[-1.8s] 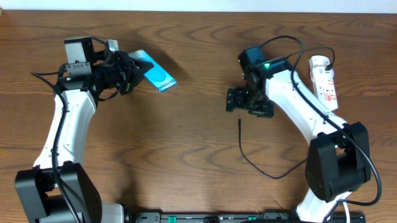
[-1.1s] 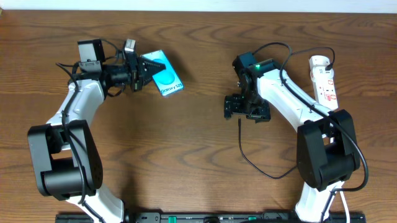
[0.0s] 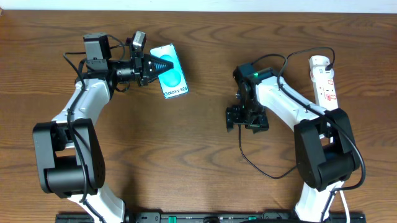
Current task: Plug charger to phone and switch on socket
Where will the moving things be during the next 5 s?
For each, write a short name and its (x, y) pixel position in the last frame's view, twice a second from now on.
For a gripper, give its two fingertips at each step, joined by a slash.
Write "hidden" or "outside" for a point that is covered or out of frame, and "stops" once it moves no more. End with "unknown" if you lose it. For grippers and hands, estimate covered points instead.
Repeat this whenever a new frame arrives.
blue Galaxy phone: (169, 71) (169, 71) (169, 71) (169, 71) (169, 71) (169, 71) (169, 71) (169, 71) (162, 63) (159, 49) (162, 36)
black charger cable: (287, 124) (287, 124) (287, 124) (287, 124) (287, 124) (287, 124) (287, 124) (286, 122) (273, 115) (259, 107) (257, 102)
robot's left gripper: (172, 66)/(172, 66) (172, 66)/(172, 66) (172, 66)/(172, 65) (172, 66)/(172, 65) (172, 66)/(172, 65) (172, 66)/(172, 65) (172, 66)/(172, 65) (172, 66)/(172, 65) (161, 56)/(161, 56) (159, 47)/(159, 47) (166, 26)/(166, 26)
robot's right gripper: (229, 130)/(252, 132) (227, 128)/(247, 130) (231, 127)/(243, 129) (234, 127)/(242, 128) (236, 127)/(240, 128) (237, 126)/(241, 127) (239, 127)/(239, 127) (238, 128)/(238, 128) (206, 114)/(206, 114) (189, 97)/(189, 97) (189, 82)/(189, 82)

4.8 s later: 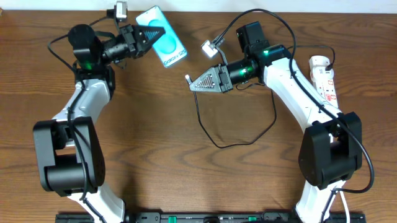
robot's right gripper: (191, 87)/(191, 87) (188, 77)/(188, 77) (187, 72)/(187, 72) (187, 72)/(187, 72) (186, 74)/(186, 74) (183, 76)/(183, 76) stops

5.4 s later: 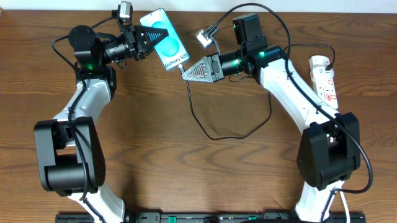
blue Galaxy phone: (164, 39) (168, 37) (168, 39) (170, 43) (172, 47) (174, 51) (164, 58) (154, 65) (149, 74) (151, 88) (153, 101)
black charger cable: (253, 97) (254, 97) (254, 97) (254, 99) (254, 101) (254, 102) (253, 103) (251, 104) (252, 106) (254, 110) (257, 115)
robot's left gripper: (167, 34)/(167, 33) (171, 32)/(171, 32) (171, 35)/(171, 34) (172, 37)/(172, 37) (172, 37)/(172, 37) (178, 46)/(178, 46) (177, 47)/(177, 47) (151, 41)/(151, 41) (147, 83)/(147, 82) (147, 95)/(147, 95) (151, 106)/(152, 105)
robot's right gripper: (184, 76)/(184, 76) (185, 75)/(185, 75) (185, 77)/(185, 77) (186, 77)/(186, 77) (186, 76)/(186, 76) (186, 71)/(190, 71) (186, 70)/(192, 70) (201, 58)/(207, 61) (207, 55)/(212, 59) (202, 58)/(208, 62) (196, 62)/(202, 66)

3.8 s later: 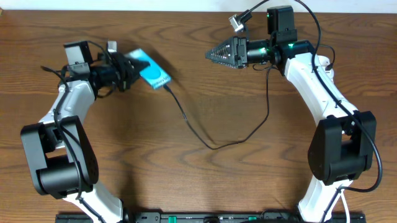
blue Galaxy phone: (148, 69) (150, 82) (152, 96) (154, 110) (153, 113) (158, 110) stops
black charger cable: (251, 104) (253, 109) (256, 113) (258, 118) (260, 118) (262, 117) stops
robot's left gripper: (148, 66)/(148, 65) (146, 93)/(146, 92) (151, 99)/(151, 99) (152, 107)/(152, 106) (150, 110)/(154, 106) (147, 114)/(156, 108) (145, 115)/(158, 106) (126, 94)/(146, 81) (116, 88)/(139, 76) stops
robot's right gripper: (207, 55)/(212, 59) (206, 56)/(211, 60) (197, 61)/(204, 65) (195, 63)/(201, 67) (195, 63)/(201, 67) (195, 63)/(201, 67) (195, 63)/(202, 67) (211, 69)/(226, 78) (288, 55)/(313, 67) (372, 66)/(391, 87) (346, 65)/(362, 76)

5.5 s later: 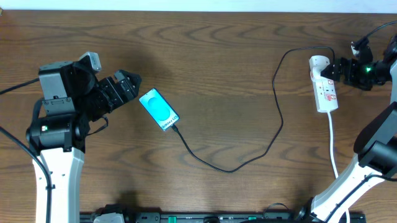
robot's right gripper: (323, 74)/(344, 81) (325, 74)/(347, 80) (320, 75)/(340, 82) (315, 76)/(334, 83) (309, 76)/(329, 83) (310, 75)/(329, 82) (312, 72)/(333, 80) (312, 73)/(333, 81) (312, 73)/(332, 82) stops

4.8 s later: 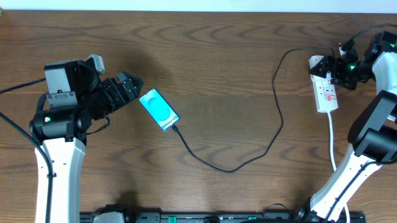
robot's left gripper: (119, 94)/(142, 81) (119, 94)/(142, 81) (119, 94)/(142, 81) (119, 94)/(142, 81) (119, 94)/(142, 81) (119, 94)/(142, 81) (119, 94)/(142, 81) (119, 94)/(142, 81) (115, 117)/(141, 103) (102, 112)/(132, 107) (94, 131)/(121, 122)
robot's right gripper: (311, 72)/(330, 81) (309, 72)/(329, 80) (308, 72)/(329, 81) (308, 74)/(328, 82) (323, 64)/(344, 76) (339, 60)/(371, 72) (339, 55)/(376, 65) stops

